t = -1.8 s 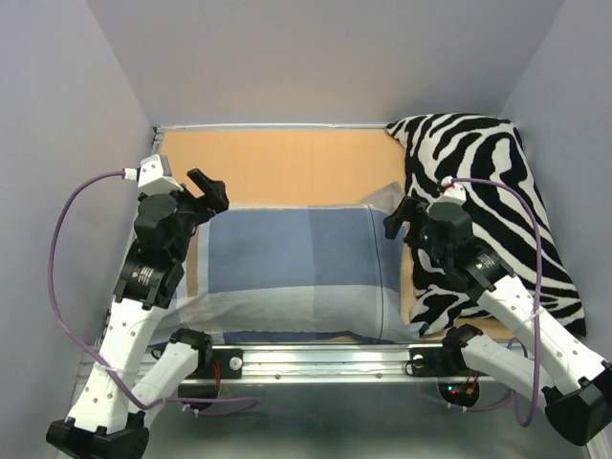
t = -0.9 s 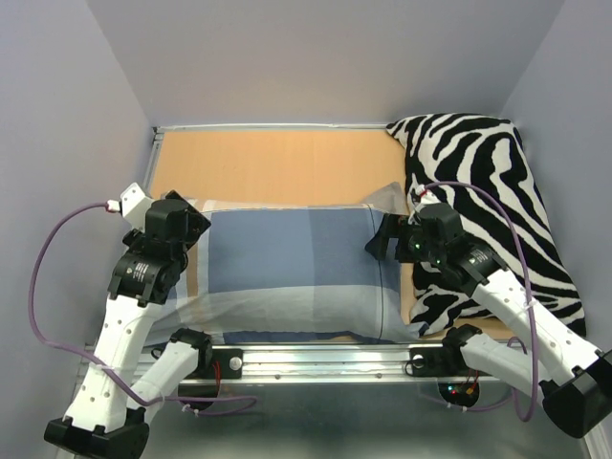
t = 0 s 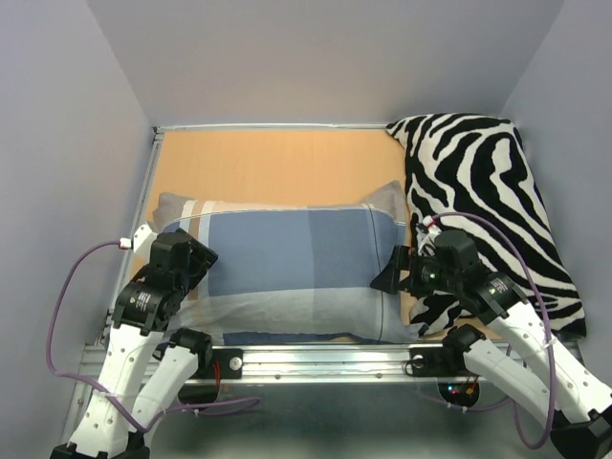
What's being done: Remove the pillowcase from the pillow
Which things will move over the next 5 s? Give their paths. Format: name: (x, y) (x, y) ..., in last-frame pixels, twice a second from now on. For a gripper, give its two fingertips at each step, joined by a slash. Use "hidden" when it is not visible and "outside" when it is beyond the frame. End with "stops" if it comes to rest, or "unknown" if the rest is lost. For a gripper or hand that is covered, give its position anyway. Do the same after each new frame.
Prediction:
blue plaid pillowcase: (285, 271) (285, 271) (285, 267) (269, 257) (258, 237) (258, 217) (258, 206) (258, 201) (251, 199) (208, 210) (206, 212)
robot's left gripper: (192, 273)/(212, 250) (192, 276)/(214, 253) (205, 258)/(205, 258) (199, 221)/(199, 221) (209, 188)/(215, 186) (209, 183)/(233, 177) (262, 236)/(286, 235) (242, 239)/(278, 230) (244, 208)/(244, 208) (253, 138)/(253, 138) (260, 169)/(260, 169)
robot's right gripper: (370, 284)/(394, 285) (370, 299)/(393, 301) (380, 298)/(380, 298) (371, 250)/(371, 250) (353, 207)/(353, 207) (336, 174)/(336, 174) (334, 158)/(334, 158) (334, 158)/(334, 158) (338, 158)/(338, 158) (340, 137)/(340, 137) (331, 203)/(331, 203)

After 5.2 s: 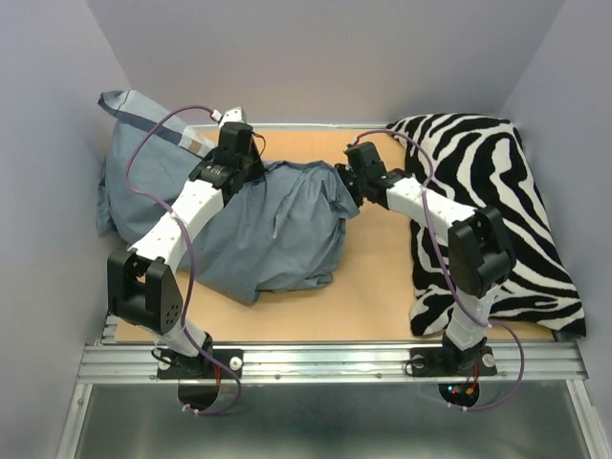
blue plaid pillowcase: (222, 208) (231, 202) (238, 188) (239, 194) (243, 196) (252, 199) (261, 202) (265, 203) (280, 207) stops
white pillow: hidden hidden hidden hidden (251, 197) (261, 200) (271, 203) (276, 204) (291, 210) stops
robot's left gripper: (260, 165)/(261, 165) (252, 145)/(270, 140) (251, 179)/(274, 176) (261, 207)/(274, 206) (254, 198)/(255, 198) (242, 203)/(243, 202) (266, 210)/(267, 210) (271, 211)/(272, 211) (279, 214)/(280, 214) (283, 213)/(298, 213) (313, 218)/(342, 223)
robot's right gripper: (326, 198)/(338, 200) (357, 154)/(382, 163) (308, 208)/(335, 207) (314, 224)/(324, 224) (343, 227)/(345, 227) (359, 259)/(361, 259) (336, 239)/(361, 239) (344, 244)/(357, 244) (368, 276)/(368, 276) (352, 277)/(352, 277) (351, 275)/(351, 275)

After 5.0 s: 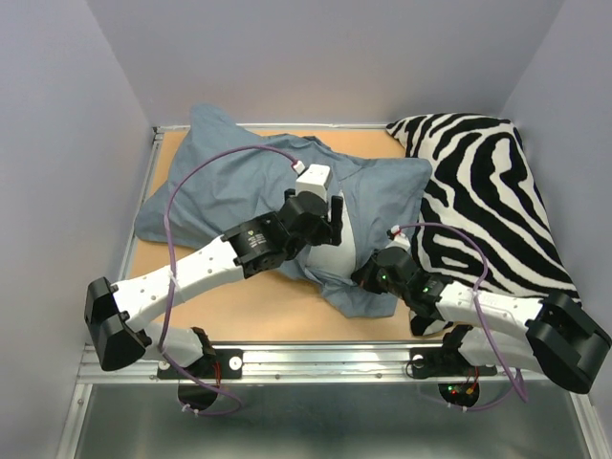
blue plaid pillowcase: (282, 207) (283, 207) (283, 207) (281, 206) (277, 200) (272, 202) (268, 213) (269, 215) (263, 215) (258, 214) (239, 221)
white pillow: (291, 210) (291, 211) (291, 211) (289, 210) (284, 200) (278, 202) (272, 215) (275, 216) (280, 214) stops
robot's left gripper: (313, 218)/(342, 224) (332, 248)/(362, 254) (323, 247)/(353, 252) (344, 242)/(344, 242) (307, 202)/(307, 202) (295, 213)/(295, 213) (286, 241)/(287, 240) (289, 240)/(290, 240) (284, 225)/(284, 225) (271, 220)/(272, 220) (281, 189)/(281, 189)
robot's right gripper: (351, 275)/(351, 275) (351, 275)/(351, 275) (355, 273)/(355, 273) (359, 272)/(359, 272) (358, 254)/(358, 254) (350, 245)/(350, 245) (338, 229)/(357, 230) (333, 226)/(344, 225) (389, 205)/(390, 205) (364, 208)/(364, 208) (336, 217)/(351, 223)

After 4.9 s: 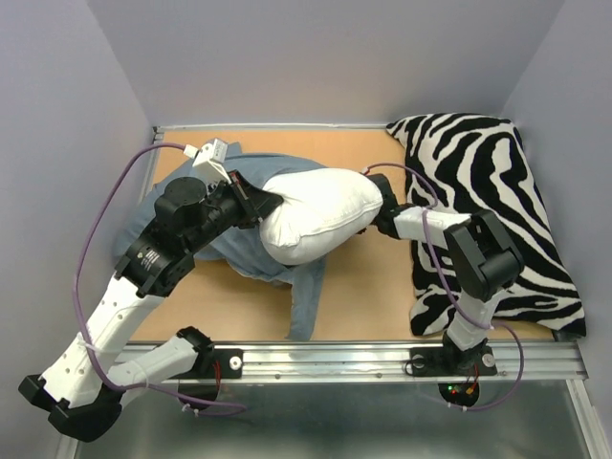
blue plaid pillowcase: (239, 223) (239, 216) (239, 215) (239, 219) (243, 221) (254, 223) (258, 223) (258, 223) (258, 222) (268, 213) (297, 205)
white pillow: (285, 212) (280, 207) (278, 211) (281, 218) (287, 219) (297, 211) (302, 210) (302, 211) (303, 209) (310, 193) (330, 175)
robot's left gripper: (280, 195)/(281, 195) (283, 189)/(283, 189) (328, 230)/(328, 230) (333, 230)/(333, 230) (344, 232)/(344, 232) (340, 196)/(356, 196) (235, 185)/(254, 175) (208, 204)/(232, 188) (217, 193)/(217, 193) (178, 175)/(178, 175) (193, 175)/(204, 165)
robot's right gripper: (327, 222)/(338, 226) (363, 184)/(381, 195) (355, 206)/(372, 219) (354, 220)/(368, 233) (351, 216)/(354, 220) (368, 179)/(369, 179) (372, 187)/(373, 188) (372, 186)/(374, 187) (372, 188)/(374, 189) (385, 153)/(387, 153) (393, 124)/(396, 125)

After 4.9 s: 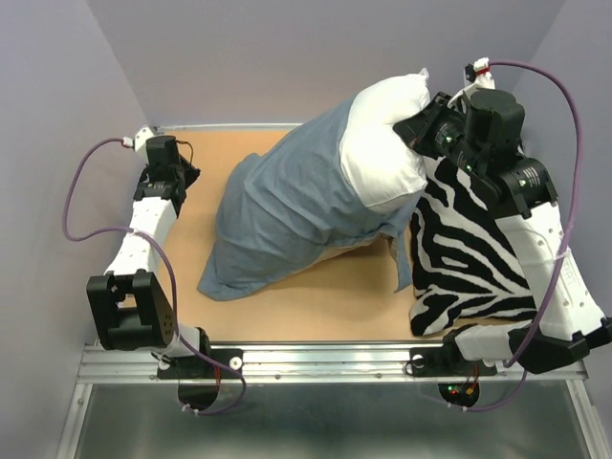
blue plaid pillowcase: (300, 206) (279, 198) (278, 198) (277, 198) (283, 201) (286, 201) (273, 202) (263, 201) (258, 199) (256, 196) (255, 194)
white pillow: (332, 176) (318, 170) (318, 170) (318, 170) (327, 164) (331, 157) (314, 158) (307, 159) (304, 160) (301, 156) (301, 153)
robot's left gripper: (184, 175)/(192, 168) (230, 188)/(250, 177) (228, 199)/(245, 185) (239, 188)/(239, 188) (181, 178)/(181, 178) (166, 180)/(166, 180) (261, 138)/(286, 139) (312, 170)/(356, 190) (334, 168)/(375, 187) (339, 130)/(382, 146) (361, 131)/(362, 132)
robot's right gripper: (396, 123)/(398, 124) (377, 122)/(379, 123) (377, 122)/(379, 123) (378, 122)/(380, 123) (377, 116)/(380, 117) (397, 95)/(399, 95) (365, 108)/(368, 108) (363, 109)/(365, 109) stops

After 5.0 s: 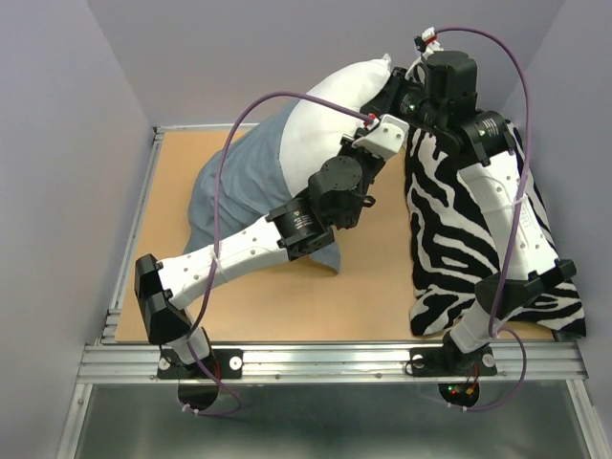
blue plaid pillowcase: (255, 194) (253, 198) (241, 229) (231, 245) (226, 253) (222, 259) (218, 265) (215, 247) (213, 224) (208, 221) (204, 224)
white pillow: (301, 153) (287, 140) (270, 156) (249, 167) (250, 175) (257, 181) (264, 188) (274, 188) (286, 183) (301, 203) (313, 220)
robot's left gripper: (361, 131)/(362, 132) (289, 100)/(292, 101) (245, 117)/(249, 118) (203, 141)/(207, 142) (205, 147)/(208, 148) (216, 154)/(220, 155) (221, 173)/(224, 175) (205, 153)/(208, 153) (306, 147)/(309, 147) (325, 180)/(349, 182) (295, 178)/(309, 176)
robot's right gripper: (360, 107)/(364, 108) (396, 85)/(428, 95) (334, 137)/(357, 142) (318, 146)/(336, 149) (305, 158)/(313, 156) (297, 164)/(298, 165) (289, 188)/(291, 189) (316, 168)/(332, 176) (363, 120)/(383, 132) (369, 165)/(392, 176) (357, 216)/(376, 225)

